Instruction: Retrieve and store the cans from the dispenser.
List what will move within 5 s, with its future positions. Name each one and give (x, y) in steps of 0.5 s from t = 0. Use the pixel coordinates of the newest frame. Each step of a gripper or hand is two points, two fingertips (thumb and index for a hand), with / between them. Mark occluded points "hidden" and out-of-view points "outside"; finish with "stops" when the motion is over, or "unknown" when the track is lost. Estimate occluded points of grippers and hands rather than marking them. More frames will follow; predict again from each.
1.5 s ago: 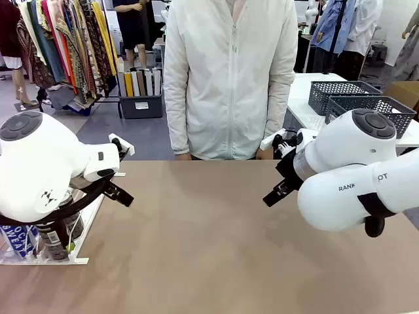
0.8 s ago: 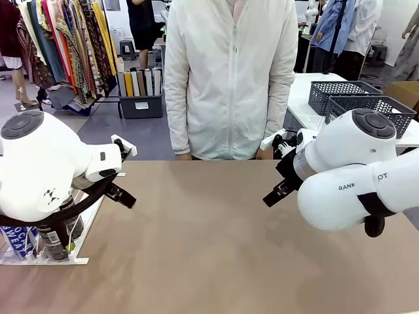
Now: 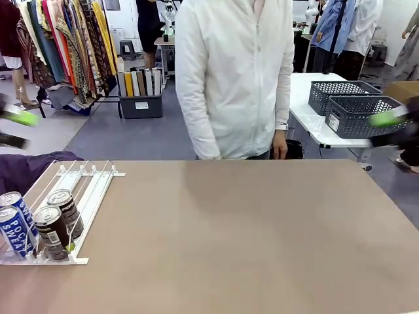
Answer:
dark gray plastic basket: (371, 117) (375, 122) (380, 126) (382, 137) (348, 183) (332, 202) stops
hand on the left: outside outside outside (340, 120)/(350, 132) (296, 139)/(295, 153) (283, 151)/(278, 166) (253, 145)/(257, 152) (195, 166)/(192, 175) outside outside outside
hand on the right: (276, 158)/(281, 164) (301, 138)/(303, 145) (326, 118)/(325, 125) (351, 106)/(347, 114) (345, 137)/(352, 140) (336, 154)/(345, 156) (304, 150)/(311, 154) (261, 161)/(266, 168) (256, 162)/(260, 170) (257, 163)/(261, 171) (257, 161)/(263, 169)
robot's left gripper: (50, 133)/(41, 151) outside outside outside outside outside (1, 206)/outside (15, 224)/outside (27, 224)/outside (27, 223)/outside (20, 226)/outside
robot's right gripper: (361, 150)/(363, 130) outside outside stops

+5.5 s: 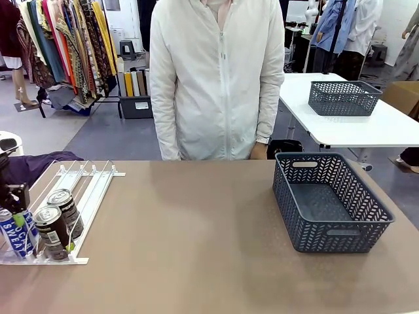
blue Pocari Sweat can: (14, 232) (10, 225) hidden hidden (37, 160) (112, 168) (153, 182) (181, 197) (208, 213) stops
blue Pocari Sweat can: (20, 216) (15, 225) (9, 235) stops
hand on the right: (251, 160)/(255, 169) (255, 160)/(260, 168) (259, 160)/(265, 168) (263, 160)/(268, 168) (263, 160)/(269, 168) (263, 160)/(269, 168) (262, 160)/(268, 168) stops
robot's left gripper: (20, 226)/outside outside outside outside outside (113, 161)/(96, 156) (175, 180)/(160, 173) (208, 197)/(194, 190) (212, 209)/(198, 201) (213, 212)/(194, 201) (210, 194)/(186, 181)

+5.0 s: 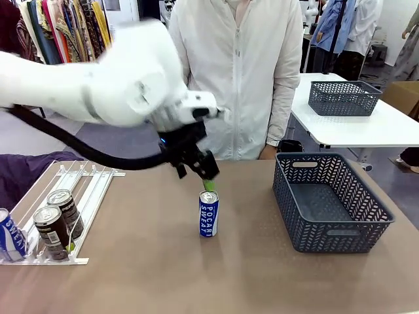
blue Pocari Sweat can: (208, 213) (208, 213) (228, 200) (320, 166) (324, 179) stops
hand on the left: outside (221, 183)/(202, 192) (237, 174)/(224, 187) (323, 146)/(329, 154) (322, 148)/(330, 156) (283, 154)/(287, 163) (235, 162)/(232, 171) (212, 167)/(206, 175) outside outside outside
hand on the right: (259, 160)/(265, 168) (265, 159)/(271, 167) (274, 157)/(279, 165) (291, 147)/(296, 156) outside outside (294, 160)/(298, 169) (290, 160)/(293, 169) (269, 163)/(273, 171) (251, 163)/(255, 172) (253, 162)/(258, 171)
robot's left gripper: (210, 194)/(186, 181) (84, 133)/(72, 140) outside outside outside outside outside (2, 196)/outside (15, 197)/outside (15, 216)/outside (14, 223)/outside

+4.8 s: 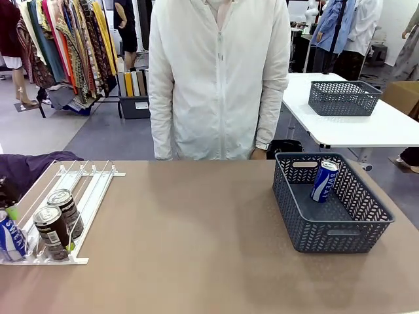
blue Pocari Sweat can: (9, 235) (9, 235) (9, 237) (9, 237) (5, 220) (1, 199) (19, 174) (42, 147) (146, 167) (208, 203) (218, 214)
hand on the right: (251, 162)/(255, 171) (257, 162)/(262, 170) (262, 162)/(267, 171) stops
robot's left gripper: (14, 219)/outside (17, 225)/outside (16, 229)/outside (13, 230)/outside (6, 213)/outside outside outside (34, 153)/(9, 158) (150, 151)/(132, 151) (220, 219)/(205, 212) (221, 212)/(206, 205)

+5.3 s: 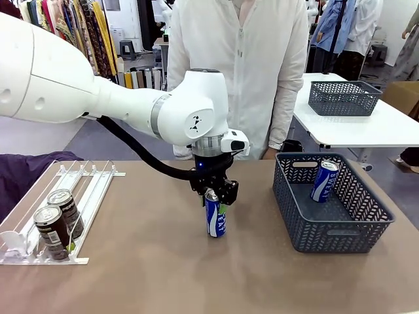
blue Pocari Sweat can: (215, 213) (217, 214) (217, 214) (227, 204) (278, 157) (297, 173) (299, 180) stops
hand on the left: outside outside (216, 161)/(208, 170) (238, 168)/(228, 176) (280, 130)/(276, 145) (310, 160)/(302, 171) (278, 166)/(271, 175) (232, 162)/(227, 171) (215, 160)/(210, 169) (226, 158)/(221, 169) (272, 147)/(266, 166)
hand on the right: (262, 161)/(267, 169) (262, 161)/(267, 169) (263, 161)/(268, 169) (267, 159)/(273, 167) (279, 155)/(283, 163) (289, 158)/(293, 166) (292, 160)/(296, 169) (293, 162)/(297, 171) (294, 162)/(298, 171) (301, 158)/(305, 167) (338, 145)/(346, 156)
robot's left gripper: (221, 214)/(206, 207) (226, 204)/(203, 193) (192, 144)/(170, 147) (64, 115)/(67, 141) (13, 137)/(23, 166) (25, 132)/(33, 160) (25, 133)/(33, 161) (54, 169)/(28, 185) (34, 200)/outside (41, 198)/outside (55, 210)/(17, 208)

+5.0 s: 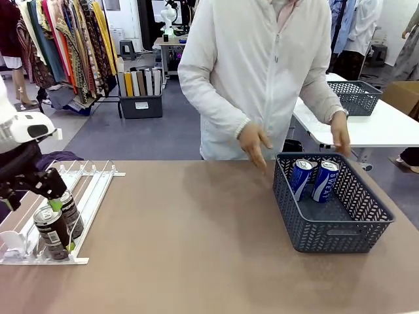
dark gray plastic basket: (333, 203) (333, 200) (348, 156) (361, 122) (372, 118) stops
blue Pocari Sweat can: (325, 181) (323, 178) (329, 140) (338, 114) (348, 110) stops
blue Pocari Sweat can: (299, 180) (298, 179) (318, 144) (341, 119) (354, 114) stops
black and green can: (54, 233) (54, 233) (54, 233) (54, 233) (51, 229) (39, 214) (28, 198) (34, 182) (108, 160) (169, 183) (230, 205)
black and green can: (66, 214) (66, 214) (66, 214) (66, 214) (65, 215) (62, 221) (58, 227) (56, 232) stops
hand on the left: (272, 147)/(266, 166) (280, 156)/(281, 180) (309, 136)/(316, 146) (342, 116)/(349, 122) (348, 118)/(354, 122) (289, 136)/(291, 142) (230, 154)/(229, 161) (183, 169)/(179, 177) outside outside (291, 130)/(288, 139)
hand on the right: (338, 145)/(346, 156) (328, 155)/(340, 155) (319, 123)/(326, 121) (321, 100)/(324, 101) (327, 102)/(332, 104) (301, 124)/(306, 128) (275, 145)/(280, 151) (256, 161)/(260, 169) (260, 158)/(266, 166) (277, 133)/(286, 132) (295, 107)/(306, 99)
robot's left gripper: (55, 210)/(17, 208) (67, 219)/(32, 218) (74, 223)/(39, 223) (69, 224)/(43, 224) (64, 223)/(40, 223) (39, 200)/(10, 201) (12, 166)/outside (16, 172)/outside (101, 149)/(79, 153) (225, 187)/(205, 182) (240, 204)/(222, 194)

